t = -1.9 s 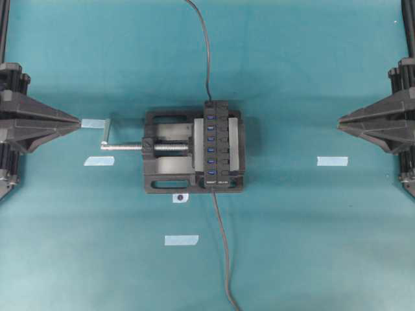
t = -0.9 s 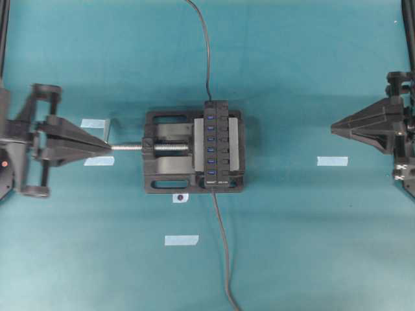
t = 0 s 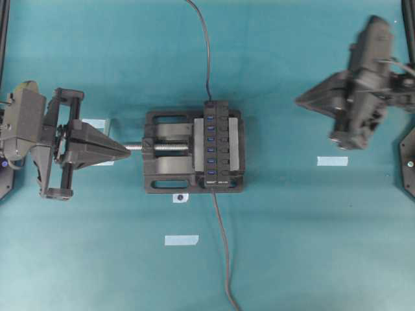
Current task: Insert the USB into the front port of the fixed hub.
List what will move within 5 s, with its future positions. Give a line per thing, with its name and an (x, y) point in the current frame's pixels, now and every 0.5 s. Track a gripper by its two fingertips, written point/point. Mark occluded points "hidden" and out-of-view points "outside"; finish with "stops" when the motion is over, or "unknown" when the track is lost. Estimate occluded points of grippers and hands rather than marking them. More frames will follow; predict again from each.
right gripper: (294, 100)/(294, 102) (265, 98)/(265, 101) (240, 94)/(240, 97) (223, 91)/(222, 94) (216, 90)/(215, 93) (220, 93)/(219, 96) (215, 89)/(209, 108) (209, 86)/(201, 116) (205, 99)/(202, 110) (203, 103)/(202, 107) (204, 112)/(204, 116)

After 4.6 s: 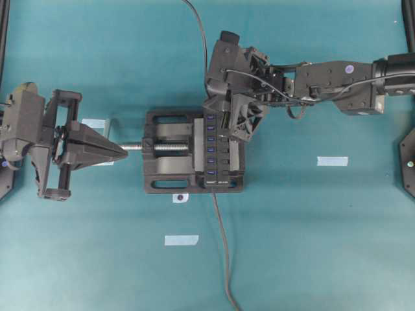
black USB plug with cable: hidden hidden hidden (214, 140) (212, 153) (210, 159) (209, 162) (208, 165) (208, 166) stops
right gripper: (203, 102)/(202, 107) (205, 115)/(204, 119) (207, 127)/(206, 131) (207, 140)/(207, 144) (205, 152)/(205, 156) (204, 159)/(204, 163) (202, 162)/(202, 166) (201, 166)/(201, 170) (201, 167)/(201, 171) stops

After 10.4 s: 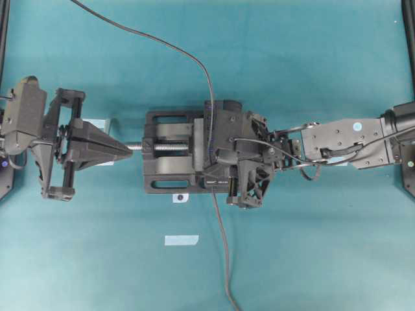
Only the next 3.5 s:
left gripper: (132, 152)/(132, 154) (132, 152)/(132, 155) (131, 152)/(131, 155) (131, 152)/(131, 155) (111, 150)/(111, 153) (93, 149)/(93, 152) (78, 150)/(78, 152) (67, 151)/(67, 154)
right gripper: (203, 170)/(203, 174) (205, 168)/(205, 174) (210, 160)/(211, 175) (215, 151)/(217, 177) (239, 144)/(237, 173) (261, 142)/(258, 173) (277, 147)/(276, 178) (285, 151)/(285, 181)

